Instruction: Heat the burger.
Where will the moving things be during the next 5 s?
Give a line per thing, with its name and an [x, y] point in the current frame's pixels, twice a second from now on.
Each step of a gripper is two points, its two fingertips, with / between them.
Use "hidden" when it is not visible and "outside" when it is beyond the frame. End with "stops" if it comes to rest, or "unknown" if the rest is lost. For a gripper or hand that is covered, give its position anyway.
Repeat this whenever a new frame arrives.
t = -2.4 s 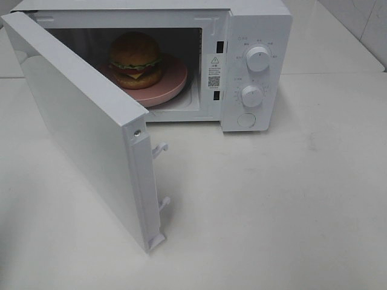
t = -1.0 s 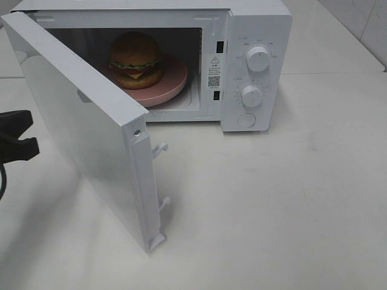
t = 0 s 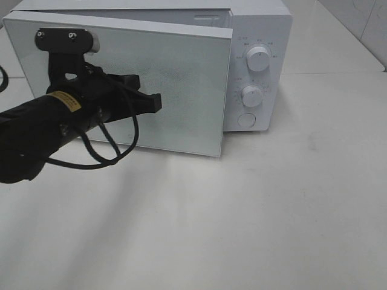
white microwave door: [125, 84] [126, 80] [127, 77] stops
left gripper: [138, 83]/[135, 78] [160, 76]/[158, 71] [183, 69]/[180, 65] [203, 91]/[199, 86] [221, 156]/[215, 148] [139, 148]/[134, 150] outside outside outside outside outside

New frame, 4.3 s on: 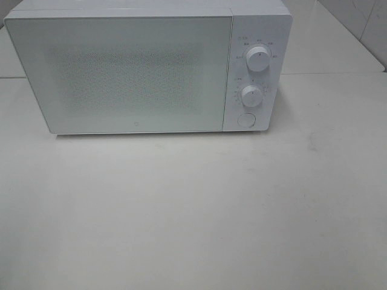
right gripper: outside outside outside outside outside outside outside outside [360, 77]/[385, 72] [336, 94]/[374, 89] [310, 110]/[358, 105]

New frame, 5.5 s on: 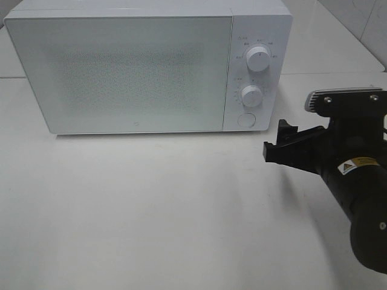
right gripper: [282, 124]/[333, 121] [254, 104]/[304, 102] [239, 97]/[285, 94] [234, 93]/[279, 91] [231, 94]/[274, 93] [236, 95]/[266, 95] [241, 95]/[262, 95] [241, 94]/[262, 96] [244, 90]/[259, 101] [250, 86]/[253, 106] [253, 85]/[249, 106]

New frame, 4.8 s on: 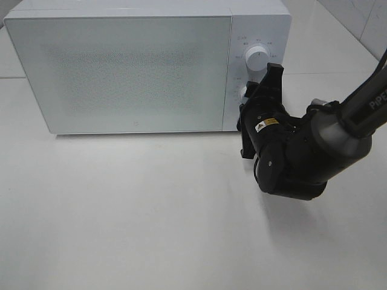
right gripper: [253, 85]/[249, 106] [253, 85]/[249, 106] [248, 83]/[247, 111] [238, 93]/[245, 121] [222, 120]/[233, 137] [228, 145]/[238, 152] [250, 165]/[257, 165] [272, 184]/[276, 178] outside outside outside

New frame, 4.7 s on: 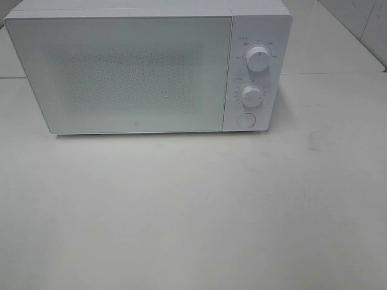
right gripper: outside outside outside outside outside outside [352, 89]/[354, 81] [339, 93]/[342, 87] [321, 115]/[324, 111] [278, 131]/[282, 128] [250, 130]/[254, 129]

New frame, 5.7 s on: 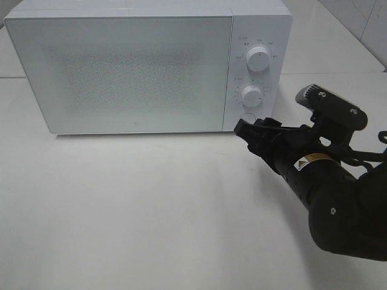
white microwave door: [128, 75] [128, 75] [128, 75] [128, 75] [128, 75] [128, 75] [128, 75] [128, 76] [109, 97] [84, 123] [84, 123]
right gripper: [257, 123]/[262, 123] [266, 131]/[267, 137] [259, 136]/[259, 142] [251, 127]/[252, 131] [249, 121]/[249, 125] [247, 120]/[247, 124] [244, 119]/[244, 123] stops

